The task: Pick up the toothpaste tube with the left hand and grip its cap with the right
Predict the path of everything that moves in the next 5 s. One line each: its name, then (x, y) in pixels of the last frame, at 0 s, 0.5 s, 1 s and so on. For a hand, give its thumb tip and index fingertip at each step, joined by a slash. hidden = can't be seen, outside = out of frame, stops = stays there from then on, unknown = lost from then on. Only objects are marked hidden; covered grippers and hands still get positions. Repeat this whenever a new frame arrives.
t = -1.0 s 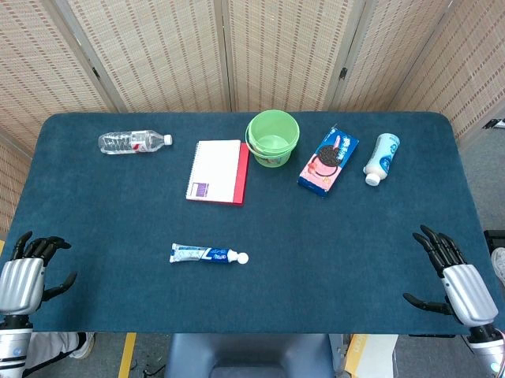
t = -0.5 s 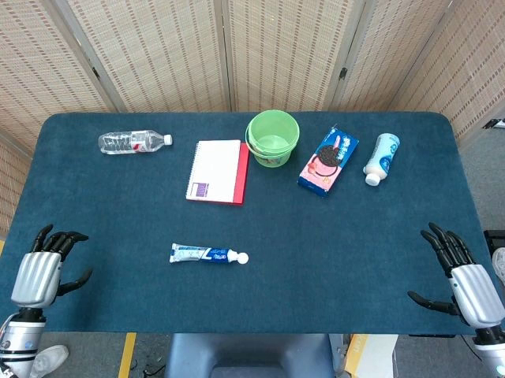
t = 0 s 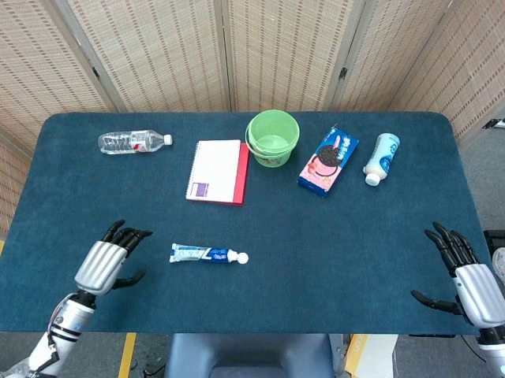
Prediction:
blue and white toothpaste tube: (207, 254) (207, 254) (207, 254) (207, 254) (208, 253) (212, 248) (222, 246) (232, 255) (238, 263) (240, 266) (236, 266)
left robot hand: (145, 272)/(151, 233) (179, 269)/(190, 233) (195, 268)/(205, 238) (200, 266)/(209, 241) (201, 263)/(208, 243) (206, 255)/(209, 240) (211, 253)/(217, 239) (220, 263)/(227, 246) (226, 271)/(233, 254) stops
right robot hand: (411, 292)/(425, 231) (413, 291)/(428, 230) (413, 290)/(426, 229) (414, 290)/(427, 229) (415, 290)/(429, 229) (409, 289)/(423, 227) (372, 283)/(374, 222) (322, 276)/(308, 218) (297, 270)/(279, 215) (289, 273)/(263, 215) (280, 271)/(257, 215)

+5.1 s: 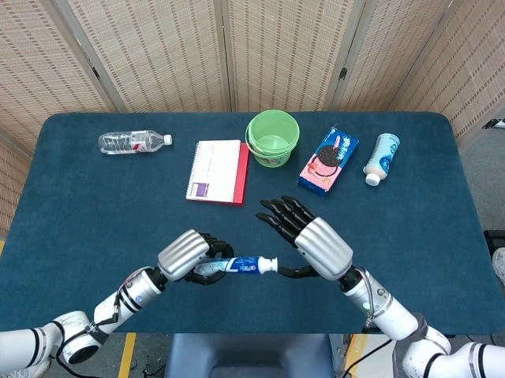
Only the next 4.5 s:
blue and white toothpaste tube: (235, 265) (227, 255) (230, 254) (232, 252) (233, 250) (230, 248) (227, 247) (222, 248) (214, 249) (201, 248)
left robot hand: (225, 272)/(233, 256) (218, 263)/(224, 246) (221, 262)/(227, 245) (224, 260)/(229, 244) (226, 259)/(231, 241) (224, 257)/(230, 240) (222, 255)/(228, 239) (217, 256)/(222, 240) (206, 255)/(212, 240) (192, 253)/(201, 224)
right robot hand: (278, 270)/(256, 215) (278, 284)/(263, 219) (277, 274)/(253, 218) (266, 273)/(242, 217) (256, 272)/(233, 213) (244, 272)/(222, 213) (240, 273)/(219, 215) (258, 267)/(238, 207) (292, 255)/(275, 195) (321, 251)/(311, 192)

